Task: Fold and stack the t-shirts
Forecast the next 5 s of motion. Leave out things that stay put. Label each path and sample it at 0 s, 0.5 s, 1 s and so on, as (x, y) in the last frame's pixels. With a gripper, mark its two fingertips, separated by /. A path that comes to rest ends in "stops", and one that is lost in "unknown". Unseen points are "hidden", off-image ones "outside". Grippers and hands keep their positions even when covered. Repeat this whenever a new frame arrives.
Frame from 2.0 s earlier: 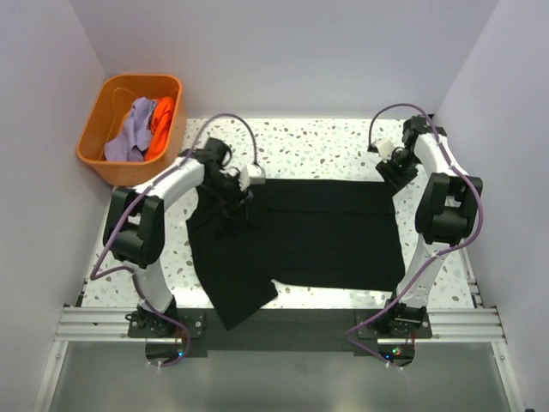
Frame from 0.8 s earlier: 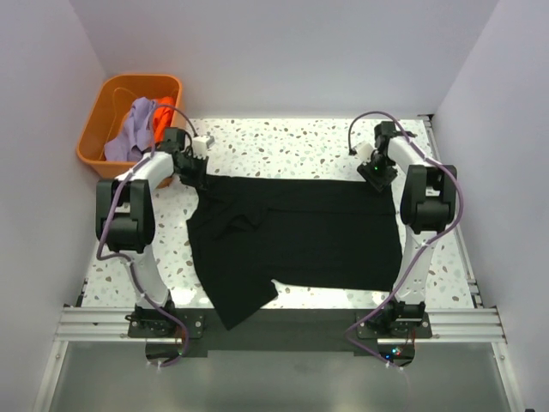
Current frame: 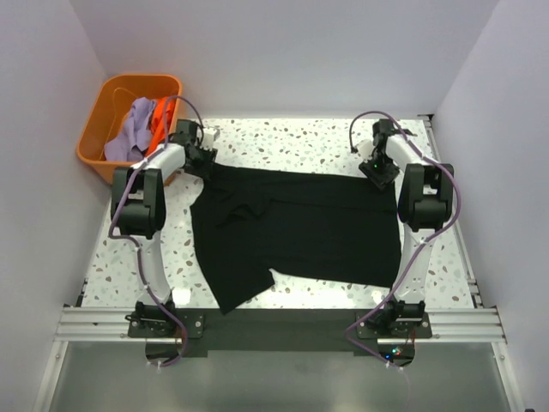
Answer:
black t-shirt: (289, 229) (289, 229) (289, 229) (289, 229) (289, 229) (289, 229) (291, 219) (293, 209) stops
robot's left gripper: (202, 175)/(211, 178) (239, 166)/(249, 182) (255, 205)/(261, 220) (260, 213)/(260, 213) (272, 216)/(272, 216) (238, 185)/(246, 194) (217, 196)/(225, 202) (217, 171)/(231, 182) (214, 214)/(220, 235) (215, 231)/(218, 253) (217, 239)/(218, 260)
robot's right gripper: (380, 192)/(387, 186) (377, 185)/(386, 178) (381, 203)/(387, 198) (381, 203)/(388, 198) (381, 203)/(388, 198) (380, 202)/(384, 199) (380, 201)/(382, 200) (370, 177)/(384, 166) (387, 240)/(395, 224) (393, 259)/(396, 249) (397, 252)/(398, 250)

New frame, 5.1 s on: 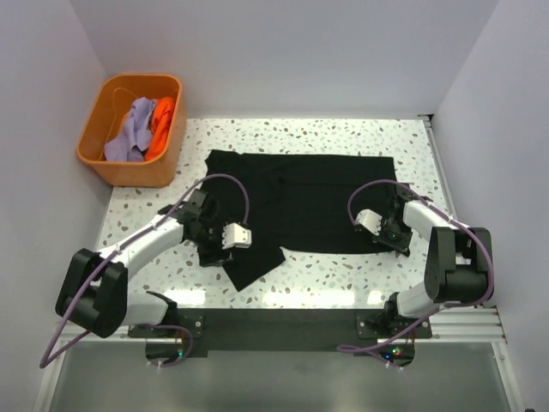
black t-shirt: (293, 209) (294, 210) (296, 215) (297, 205) (298, 200) (298, 198) (298, 195) (298, 195) (298, 195) (298, 196) (298, 200)
robot's left gripper: (221, 244)/(221, 264) (233, 252)/(231, 267) (223, 264)/(223, 264) (223, 213)/(223, 213) (231, 184)/(231, 184) (231, 175)/(231, 175) (231, 176)/(231, 176) (220, 164)/(224, 174) (198, 201)/(207, 209) (199, 211)/(199, 211) (199, 188)/(208, 196)
robot's right gripper: (398, 250)/(398, 250) (398, 250)/(398, 250) (399, 256)/(399, 256) (397, 236)/(397, 236) (395, 222)/(395, 222) (394, 216)/(394, 216) (393, 200)/(393, 200) (397, 196)/(405, 187) (393, 225)/(403, 220) (399, 228)/(400, 228) (397, 210)/(406, 206)

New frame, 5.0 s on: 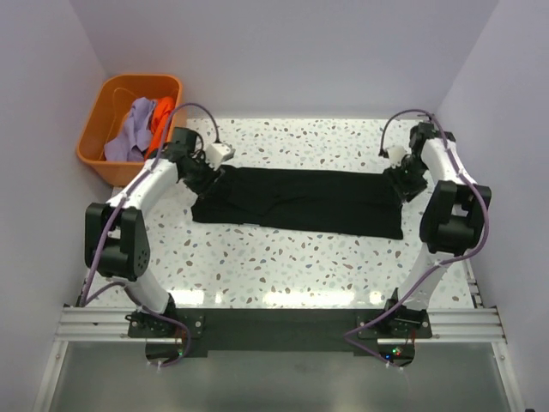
black t-shirt: (298, 200) (302, 204) (303, 208) (293, 209) (289, 217) (281, 222) (279, 211) (279, 210) (279, 207) (280, 200) (280, 200)
robot's left gripper: (204, 186)/(212, 194) (226, 209)/(230, 212) (233, 143)/(240, 149) (233, 137)/(245, 146) (238, 176)/(248, 183) (250, 176)/(258, 182) (244, 158)/(256, 166) (248, 162)/(257, 170) (251, 161)/(259, 166) (247, 148)/(263, 158) (215, 110)/(236, 133)
robot's right gripper: (396, 206)/(405, 202) (372, 202)/(375, 200) (344, 251)/(346, 246) (341, 243)/(342, 241) (323, 275)/(323, 273) (314, 239)/(315, 237) (312, 180)/(313, 179) (307, 156)/(307, 156) (311, 149)/(311, 149) (307, 142)/(318, 133) (304, 119)/(325, 92)

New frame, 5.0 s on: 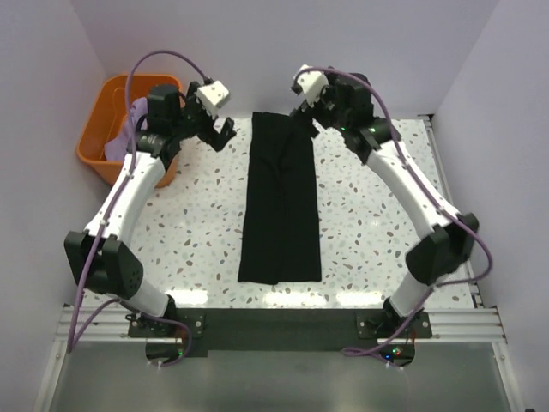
black t-shirt: (280, 200) (280, 200) (280, 200) (280, 200) (280, 198) (280, 188) (279, 179) stops
robot's left gripper: (215, 110)/(236, 133) (237, 252)/(232, 280) (245, 263)/(238, 282) (248, 263)/(245, 272) (246, 271)/(246, 271) (250, 220)/(250, 220) (251, 186)/(251, 186) (249, 179)/(249, 179) (239, 162)/(241, 173) (237, 175)/(240, 188) (247, 189)/(250, 197)
robot's right gripper: (304, 119)/(325, 92) (320, 279)/(318, 253) (316, 288)/(311, 269) (308, 277)/(306, 269) (305, 280)/(305, 279) (312, 237)/(312, 237) (307, 194)/(307, 194) (303, 185)/(303, 185) (305, 182)/(307, 167) (302, 186)/(304, 181) (288, 206)/(291, 203)

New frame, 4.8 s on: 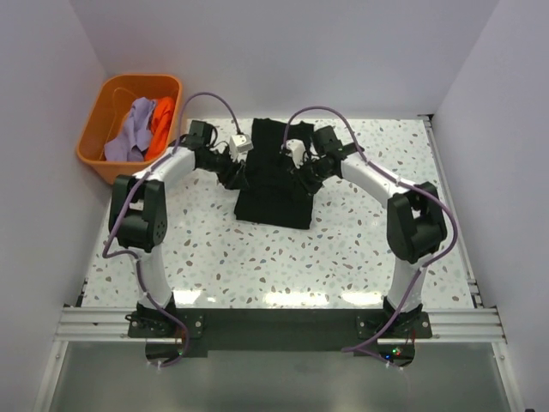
black t-shirt: (278, 174) (276, 177) (275, 178) (275, 179) (275, 179) (278, 205) (282, 235) (282, 249) (286, 240) (290, 245) (284, 262)
robot's left gripper: (245, 178)/(249, 187) (242, 217)/(246, 220) (233, 198)/(238, 208) (241, 215)/(240, 232) (239, 225)/(239, 225) (243, 188)/(243, 188) (235, 246)/(235, 246) (251, 220)/(251, 220) (257, 200)/(257, 200) (254, 222)/(254, 222) (259, 213)/(257, 227)
robot's right gripper: (293, 199)/(296, 196) (292, 227)/(294, 226) (306, 217)/(311, 205) (300, 237)/(302, 220) (301, 229)/(301, 229) (309, 190)/(309, 189) (315, 250)/(315, 250) (324, 238)/(324, 237) (321, 220)/(321, 220) (318, 228)/(318, 227) (312, 230)/(316, 223)

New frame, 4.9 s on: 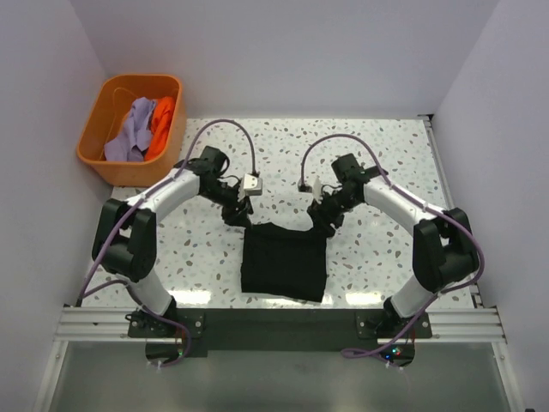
black t-shirt: (284, 262) (284, 263) (284, 264) (284, 261) (285, 260) (285, 260) (285, 245) (286, 231) stops
robot's left gripper: (254, 214)/(253, 227) (281, 222)/(278, 236) (285, 233)/(285, 233) (287, 224)/(287, 224) (284, 214)/(284, 224) (270, 216)/(271, 226) (260, 231)/(264, 234) (262, 200)/(268, 205) (271, 247)/(275, 249) (260, 249)/(263, 244) (245, 207)/(258, 213)
robot's right gripper: (313, 239)/(317, 229) (299, 216)/(300, 216) (289, 225)/(290, 225) (288, 233)/(288, 233) (293, 220)/(296, 218) (304, 204)/(307, 201) (312, 241)/(314, 241) (305, 196)/(311, 194) (285, 245)/(291, 245) (305, 254)/(310, 256) (322, 223)/(335, 221)

